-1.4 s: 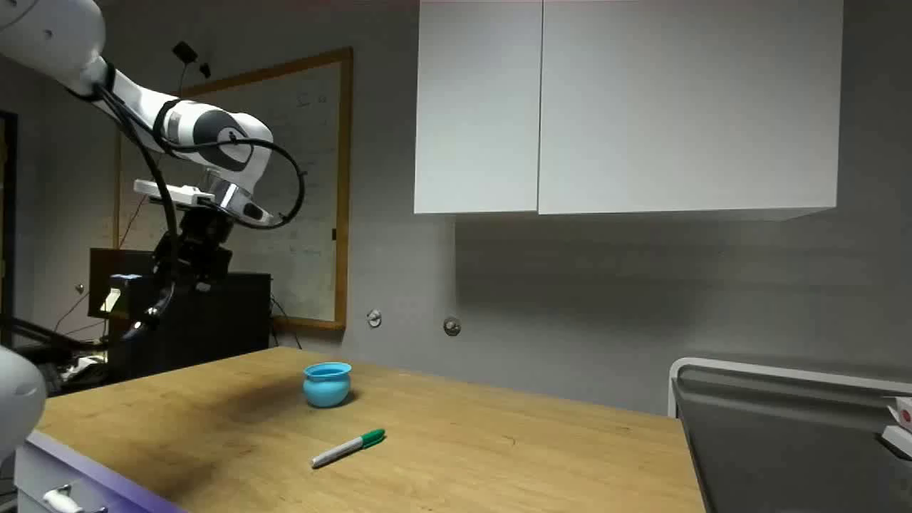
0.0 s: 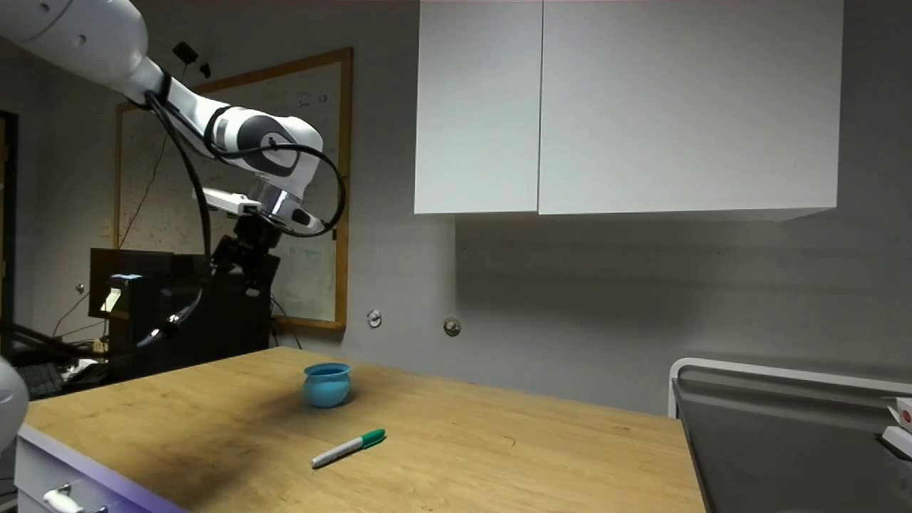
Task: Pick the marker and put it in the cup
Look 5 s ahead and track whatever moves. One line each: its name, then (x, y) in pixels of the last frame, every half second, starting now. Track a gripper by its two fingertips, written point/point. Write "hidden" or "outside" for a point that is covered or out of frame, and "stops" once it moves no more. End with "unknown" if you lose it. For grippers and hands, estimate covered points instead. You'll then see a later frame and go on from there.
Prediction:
gray marker with green cap: (349, 449) (349, 449) (349, 449) (349, 449) (349, 449) (349, 449) (349, 449) (346, 442) (343, 429) (345, 389) (347, 323)
gripper: (241, 306)/(214, 291) (304, 327)/(282, 311) (352, 366)/(329, 354) (367, 394)/(344, 383) (377, 415)/(355, 402) (372, 435)/(352, 418) (359, 454)/(342, 432) (353, 458)/(343, 443) (344, 449)/(343, 446) (347, 418)/(345, 416) (352, 337)/(351, 336)

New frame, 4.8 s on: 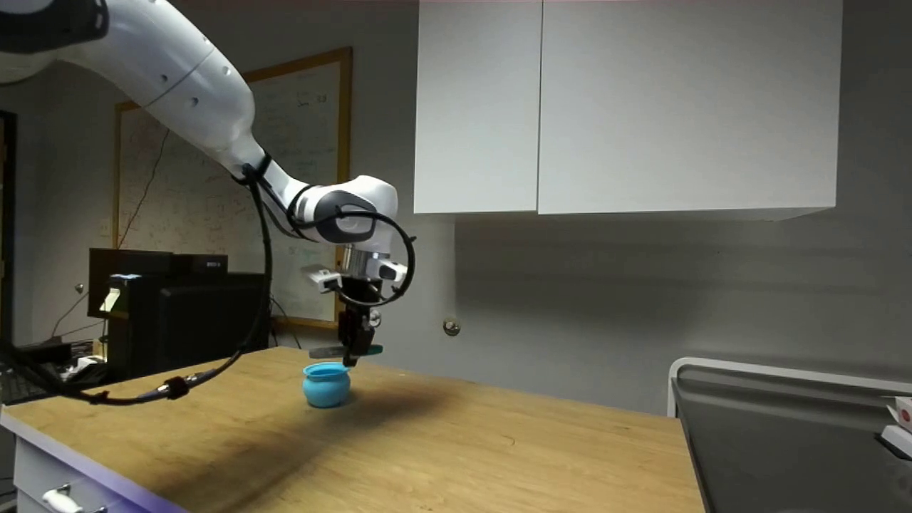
gray marker with green cap: (346, 352) (351, 300) (356, 299) (359, 320) (360, 336) (353, 342) (353, 344) (352, 349) (349, 354) (346, 359) (353, 372)
gripper: (350, 370)/(348, 368) (359, 305)/(358, 304) (364, 304)/(362, 302) (371, 330)/(369, 329) (370, 343)/(368, 342) (361, 351)/(360, 350) (362, 351)/(360, 350) (363, 355)/(362, 354) (361, 360)/(359, 359) (362, 360)/(351, 356) (358, 358)/(344, 353)

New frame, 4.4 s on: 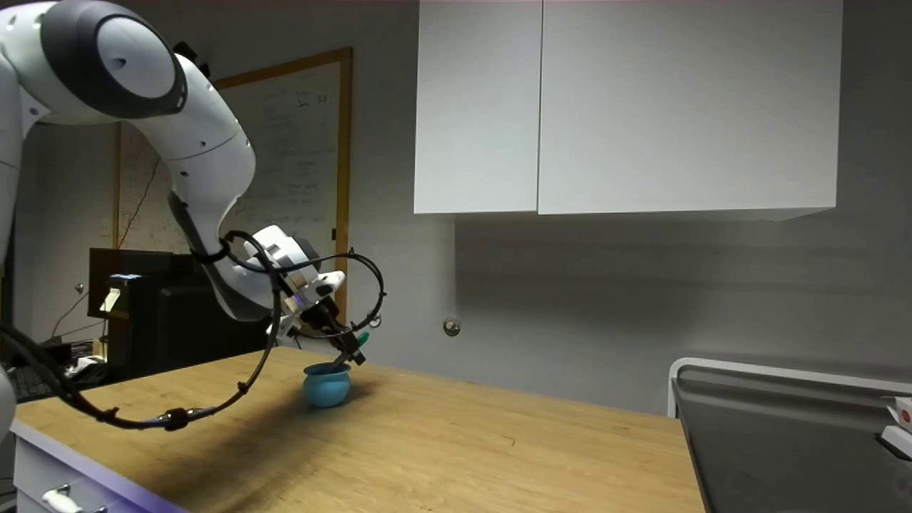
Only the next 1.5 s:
gray marker with green cap: (345, 356) (352, 369) (359, 383) (365, 393)
gripper: (362, 360)/(353, 357) (360, 358)/(345, 353) (347, 356)/(332, 350) (332, 350)/(316, 343)

